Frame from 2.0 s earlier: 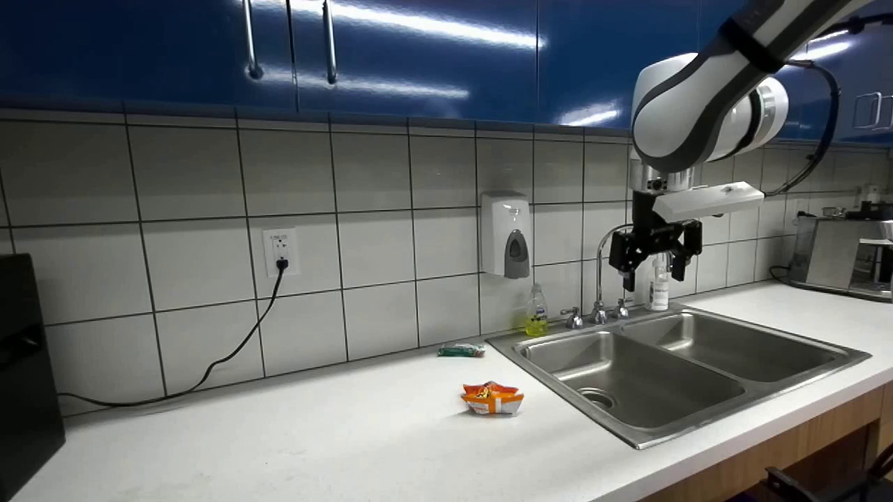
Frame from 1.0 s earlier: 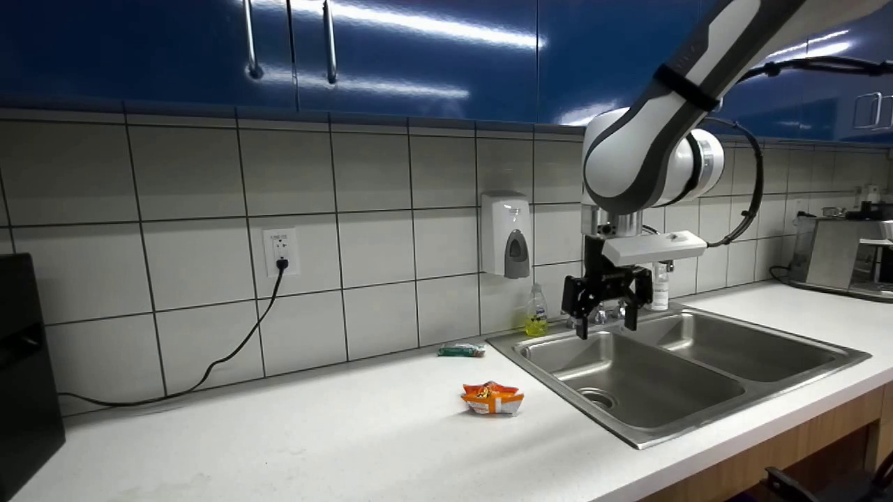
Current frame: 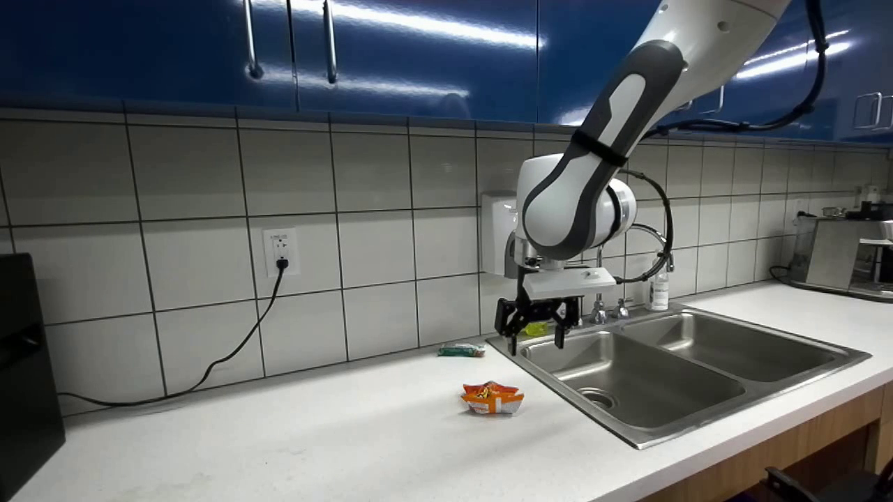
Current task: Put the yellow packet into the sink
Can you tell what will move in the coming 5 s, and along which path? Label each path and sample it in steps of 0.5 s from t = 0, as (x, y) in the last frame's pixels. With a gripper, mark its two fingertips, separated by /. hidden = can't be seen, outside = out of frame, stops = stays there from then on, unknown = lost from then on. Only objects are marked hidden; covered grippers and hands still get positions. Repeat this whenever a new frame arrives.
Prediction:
gripper: (556, 345)/(514, 353) (528, 352)/(487, 360) (521, 363)/(482, 371) (523, 370)/(484, 379) (524, 375)/(485, 384) (518, 382)/(478, 390) (514, 383)/(474, 389) (512, 385)/(475, 391) (501, 392)/(486, 394) (494, 389)/(492, 389) (495, 383)/(493, 383)

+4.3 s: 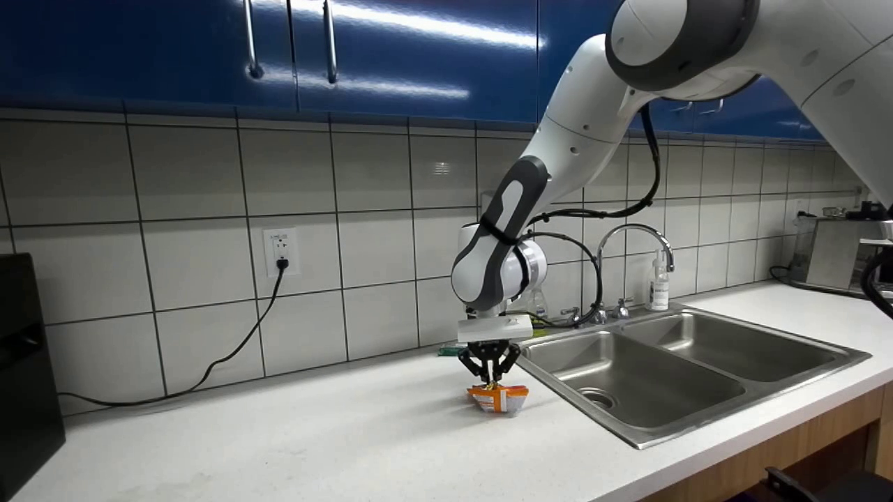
orange-yellow snack packet: (498, 397) (498, 395) (510, 373) (522, 351) (557, 333) (609, 323) (637, 345) (655, 379) (668, 406) (665, 413) (659, 416)
gripper: (494, 389)/(490, 390) (495, 387)/(493, 387) (492, 363)/(490, 363) (505, 340)/(503, 340) (554, 326)/(552, 326) (609, 317)/(607, 317) (635, 332)/(634, 332) (653, 373)/(651, 373) (667, 402)/(665, 402) (673, 404)/(656, 404) (668, 371)/(630, 371)

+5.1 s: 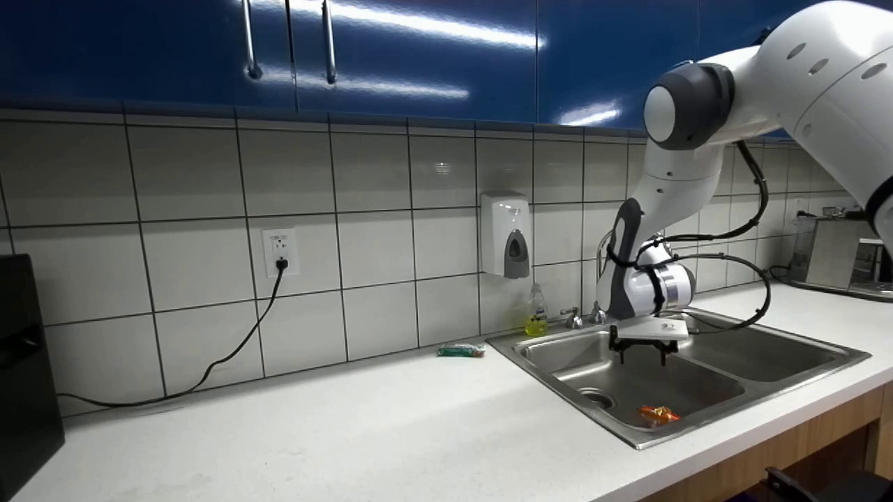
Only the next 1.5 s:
gripper: (662, 363)/(625, 363) (649, 347)/(614, 351) (679, 344)/(645, 352) (703, 331)/(672, 344)

